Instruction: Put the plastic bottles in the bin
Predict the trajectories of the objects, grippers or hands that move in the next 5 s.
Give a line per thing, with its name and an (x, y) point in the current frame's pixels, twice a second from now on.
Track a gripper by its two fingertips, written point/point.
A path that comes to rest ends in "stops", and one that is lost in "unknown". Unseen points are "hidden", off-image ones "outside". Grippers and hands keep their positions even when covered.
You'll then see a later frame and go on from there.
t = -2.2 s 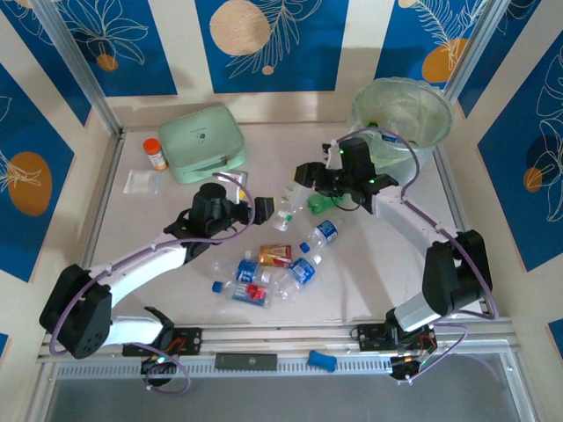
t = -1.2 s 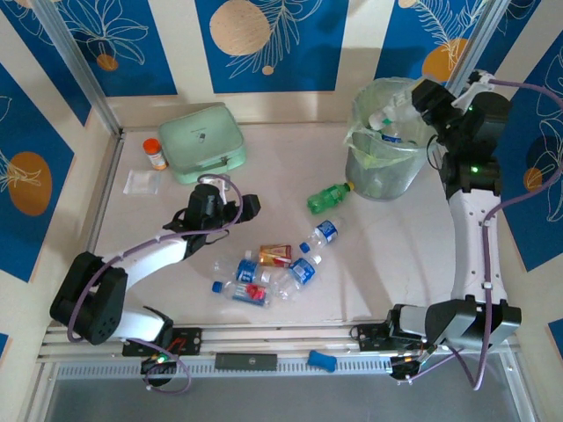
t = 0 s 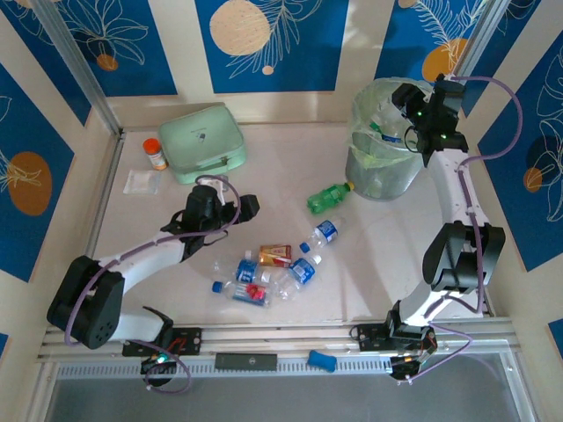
green bottle with yellow cap: (329, 198) (329, 198) (329, 198) (329, 198) (329, 197) (325, 195) (313, 188) (302, 181) (311, 166) (352, 141) (393, 115)
robot's left gripper: (230, 205)/(254, 200) (229, 207)/(253, 202) (223, 205)/(247, 199) (220, 208)/(245, 202) (216, 212)/(241, 205) (210, 213)/(235, 207) (210, 214)/(234, 207) (209, 214)/(234, 207) (209, 213)/(233, 205) (221, 208)/(244, 199) (245, 203)/(268, 199)
robot's right gripper: (402, 92)/(415, 103) (404, 85)/(422, 102) (383, 101)/(406, 114) (335, 180)/(355, 194) (322, 189)/(343, 205) (317, 184)/(336, 200) (317, 185)/(330, 197) (308, 184)/(320, 191) (291, 167)/(305, 169) (351, 120)/(364, 124) (409, 85)/(423, 92)

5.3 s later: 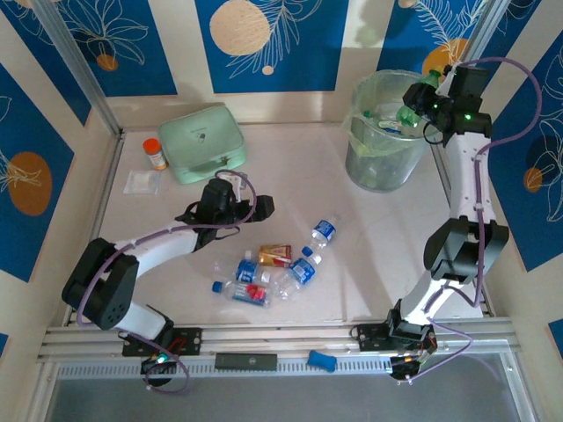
green bottle with yellow cap: (418, 99) (403, 116) hidden hidden hidden (395, 134) stops
blue-label bottle with blue cap: (322, 234) (322, 234) (322, 234) (322, 234) (322, 234) (322, 234) (322, 234) (323, 234) (327, 192) (331, 151) (345, 127)
robot's left gripper: (247, 204)/(272, 203) (246, 207)/(271, 205) (246, 207)/(271, 205) (252, 208)/(277, 208) (278, 216)/(303, 222) (278, 217)/(304, 225) (257, 217)/(284, 224) (248, 219)/(276, 225) (246, 216)/(273, 221) (231, 215)/(258, 213) (209, 214)/(234, 207)
robot's right gripper: (411, 95)/(424, 103) (405, 96)/(426, 111) (393, 93)/(420, 106) (331, 161)/(357, 170) (334, 196)/(359, 210) (323, 225)/(347, 242) (312, 226)/(333, 241) (315, 228)/(328, 238) (318, 217)/(330, 225) (316, 162)/(329, 166) (377, 98)/(388, 105)

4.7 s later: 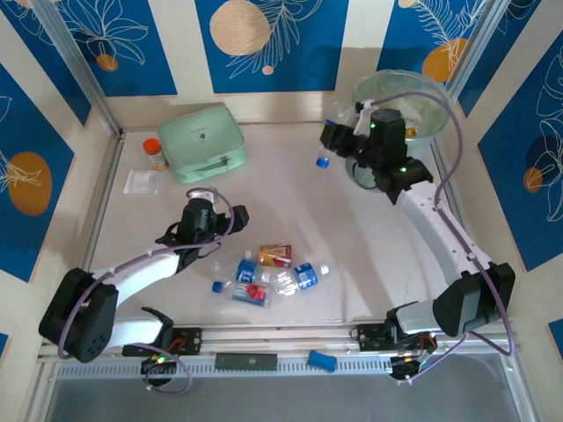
blue-label bottle with blue cap: (333, 134) (353, 122) (374, 109) (385, 103) (381, 105) (377, 108) stops
blue-label bottle with white cap: (299, 278) (299, 278) (299, 278) (299, 278) (299, 278) (299, 278) (299, 278) (299, 278) (299, 278) (299, 277) (308, 257)
robot's right gripper: (326, 131)/(339, 134) (394, 88)/(405, 97) (400, 83)/(409, 95) (390, 85)/(403, 104) (388, 87)/(406, 102) (323, 164)/(345, 173) (312, 239)/(335, 255) (300, 264)/(323, 286) (293, 262)/(311, 282) (296, 264)/(309, 279) (302, 249)/(316, 262)

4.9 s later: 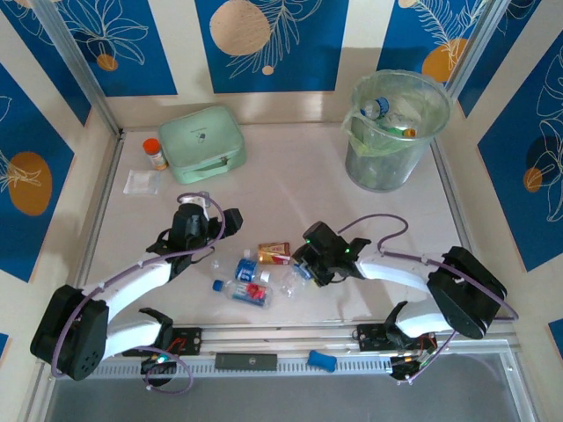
blue-label bottle with white cap: (303, 273) (329, 193) (354, 145) (378, 119) (402, 93) (408, 103) (413, 113) stops
robot's left gripper: (211, 221)/(236, 213) (211, 221)/(236, 214) (228, 221)/(250, 214) (255, 218)/(276, 217) (252, 219)/(275, 218) (247, 217)/(271, 216) (236, 211)/(261, 210) (208, 205)/(233, 197) (192, 208)/(216, 196) (181, 214)/(205, 200) (182, 217)/(206, 203)
robot's right gripper: (299, 259)/(312, 273) (319, 189)/(333, 199) (357, 105)/(375, 112) (416, 85)/(427, 100) (415, 79)/(417, 97) (409, 76)/(410, 102) (416, 69)/(418, 95) (355, 108)/(372, 123) (280, 188)/(302, 182) (260, 250)/(279, 231) (267, 264)/(282, 239)

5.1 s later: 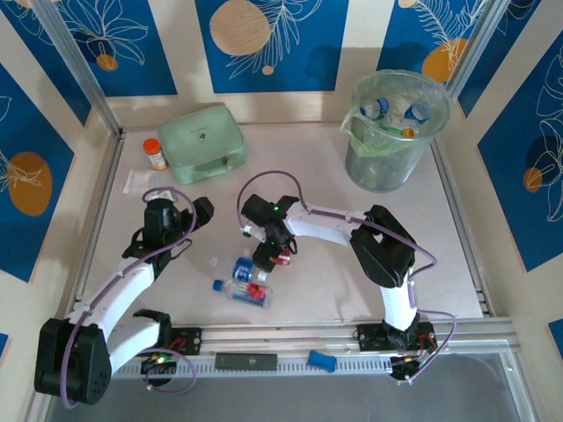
bottle with red and gold label: (269, 253) (271, 246) (273, 242) (280, 190) (343, 124) (394, 84) (396, 85) (394, 89) (396, 102) hidden (398, 105)
robot's left gripper: (182, 217)/(206, 203) (182, 217)/(205, 203) (182, 217)/(206, 203) (193, 210)/(214, 198) (221, 210)/(243, 203) (241, 210)/(263, 207) (244, 209)/(266, 207) (239, 206)/(263, 203) (226, 204)/(252, 202) (206, 219)/(235, 216) (205, 250)/(233, 241)
robot's right gripper: (268, 263)/(283, 239) (272, 254)/(283, 239) (272, 250)/(281, 239) (273, 200)/(285, 195) (333, 126)/(346, 130) (392, 78)/(404, 86) (388, 82)/(398, 92) (384, 81)/(398, 96) (383, 76)/(400, 92) (341, 90)/(369, 99) (310, 138)/(334, 142)

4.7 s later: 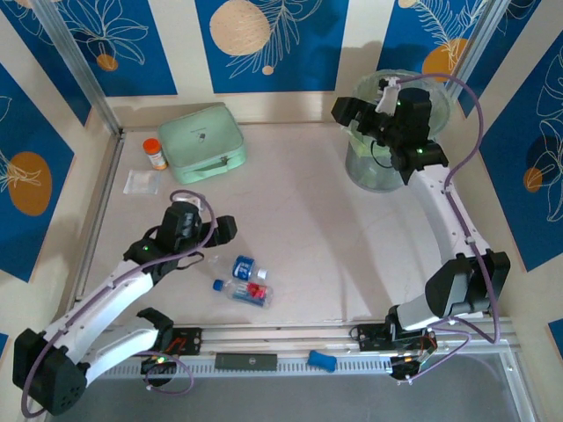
blue-label bottle with white cap: (238, 266) (238, 266) (241, 265) (245, 264) (242, 266) (241, 248) (242, 227) (246, 214) (252, 215) (254, 215) (271, 202)
Fiji bottle with red flower: (245, 292) (245, 292) (245, 292) (245, 292) (245, 294) (241, 300) (236, 306) stops
robot's left gripper: (202, 228)/(231, 223) (206, 261)/(233, 249) (216, 263)/(241, 247) (224, 266)/(248, 249) (225, 267)/(247, 252) (227, 262)/(243, 253) (233, 221)/(245, 212) (244, 211)/(254, 202) (251, 215)/(259, 205) (252, 215)/(260, 202) (243, 213)/(256, 195)
robot's right gripper: (336, 104)/(360, 112) (291, 161)/(317, 159) (268, 187)/(295, 179) (268, 196)/(295, 188) (269, 202)/(297, 194) (270, 206)/(297, 198) (265, 224)/(288, 214) (254, 231)/(270, 224) (251, 230)/(266, 224) (250, 229)/(260, 226) (259, 222)/(269, 219)

